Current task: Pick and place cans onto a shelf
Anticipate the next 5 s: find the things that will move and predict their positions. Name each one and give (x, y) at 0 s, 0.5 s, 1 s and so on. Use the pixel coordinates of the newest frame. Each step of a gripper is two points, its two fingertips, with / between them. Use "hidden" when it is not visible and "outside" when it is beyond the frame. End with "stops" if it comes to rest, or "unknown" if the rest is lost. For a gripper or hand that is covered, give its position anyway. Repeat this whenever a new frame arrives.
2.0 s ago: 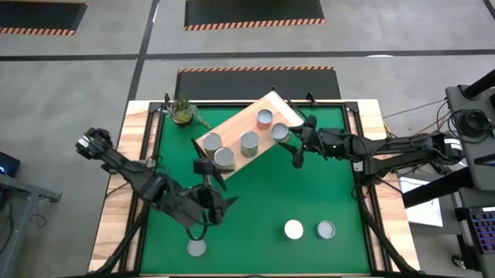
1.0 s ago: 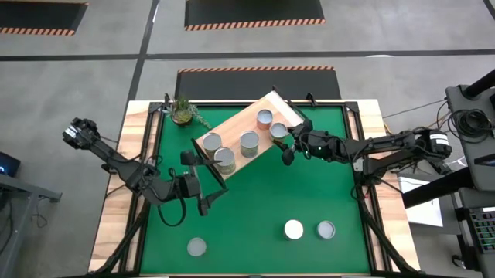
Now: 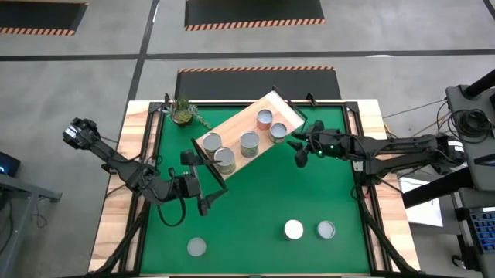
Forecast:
large can with shiny lid: (293, 230) (293, 230) (293, 230) (293, 230) (293, 230) (293, 230) (293, 230) (293, 230) (293, 230) (293, 230) (280, 214)
robot's right gripper: (287, 140)/(291, 135) (280, 136)/(280, 136) (278, 142)/(278, 142) (279, 135)/(279, 135) (280, 154)/(280, 154) (291, 193)/(291, 193) (302, 219)/(302, 219) (298, 229)/(298, 218) (300, 241)/(298, 220) (296, 241)/(294, 223) (288, 235)/(288, 217)

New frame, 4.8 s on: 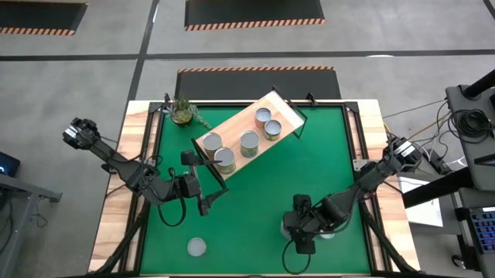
large can with shiny lid: (290, 229) (264, 193) (236, 131) (235, 108) (236, 113) (238, 117) (239, 120) (240, 124) stops
robot's left gripper: (222, 161)/(229, 187) (219, 158)/(226, 183) (215, 155)/(222, 180) (211, 151)/(220, 176) stops
robot's right gripper: (292, 237)/(291, 221) (276, 211)/(276, 192) (243, 141)/(246, 121) (238, 110)/(242, 94) (240, 119)/(243, 103) (241, 121)/(244, 106) (242, 127)/(245, 113) (241, 128)/(244, 111) (243, 113)/(246, 99) (249, 112)/(249, 112) (247, 115)/(247, 115)

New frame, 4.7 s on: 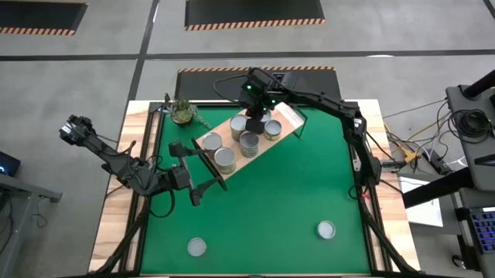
small silver can: (326, 230) (326, 230) (326, 230) (326, 230) (326, 230) (326, 230) (326, 230) hidden hidden hidden (301, 198)
robot's right gripper: (247, 115)/(247, 114) (245, 114)/(245, 114) (255, 115)/(255, 114) (270, 182)/(270, 182) (297, 220)/(297, 220) (325, 227)/(325, 227) (324, 230)/(330, 225) (322, 239)/(336, 227) (319, 235)/(332, 225) (321, 234)/(331, 226) (307, 223)/(316, 215)

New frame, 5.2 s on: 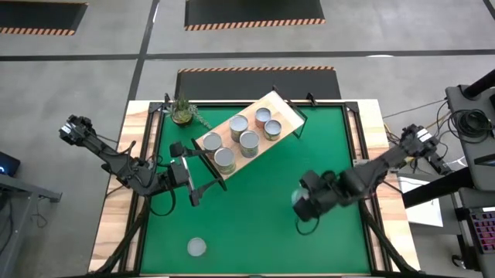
small silver can: (301, 198) (299, 156) (295, 122) (289, 116) (285, 113) (286, 113) (286, 114) hidden (284, 110) stops
robot's right gripper: (298, 205)/(307, 196) (297, 151)/(303, 138) (295, 127)/(298, 113) (289, 121)/(290, 107) (285, 120)/(286, 105) (289, 117)/(291, 101) (293, 125)/(295, 116) (290, 120)/(290, 120) (293, 116)/(293, 116) (290, 109)/(290, 109) (295, 114)/(295, 114)

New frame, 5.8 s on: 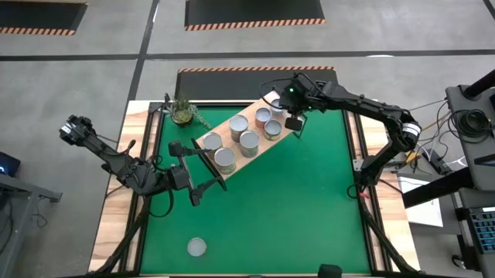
robot's left gripper: (212, 150)/(220, 176) (212, 150)/(220, 176) (213, 154)/(221, 179) (218, 198)/(208, 224) (230, 226)/(220, 252) (192, 236)/(199, 256) (195, 251)/(202, 272) (189, 238)/(194, 259) (192, 236)/(196, 257) (192, 236)/(196, 252) (218, 205)/(219, 220)
robot's right gripper: (287, 106)/(287, 106) (290, 111)/(290, 111) (288, 140)/(288, 140) (287, 164)/(287, 164) stops

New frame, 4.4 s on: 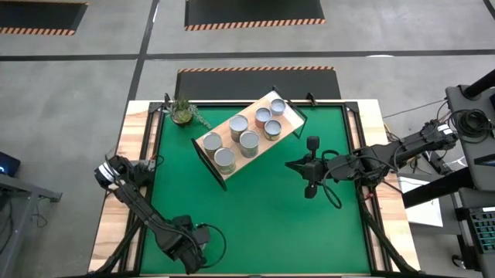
can with grey lid: (196, 244) hidden hidden hidden hidden (236, 209) (242, 207) (247, 206) stops
robot's left gripper: (191, 235)/(195, 252) (212, 213)/(215, 228) (229, 197)/(232, 211) (228, 201)/(231, 215) (227, 202)/(229, 219) (215, 200)/(217, 213) (235, 209)/(235, 209) stops
robot's right gripper: (285, 164)/(285, 164) (285, 164)/(285, 164) (286, 165)/(286, 165) (286, 165)/(286, 165) (287, 165)/(287, 165) (289, 166)/(289, 166) (283, 170)/(283, 170) (265, 200)/(265, 200) (260, 210)/(259, 199) (253, 213)/(252, 197) (250, 211)/(250, 200)

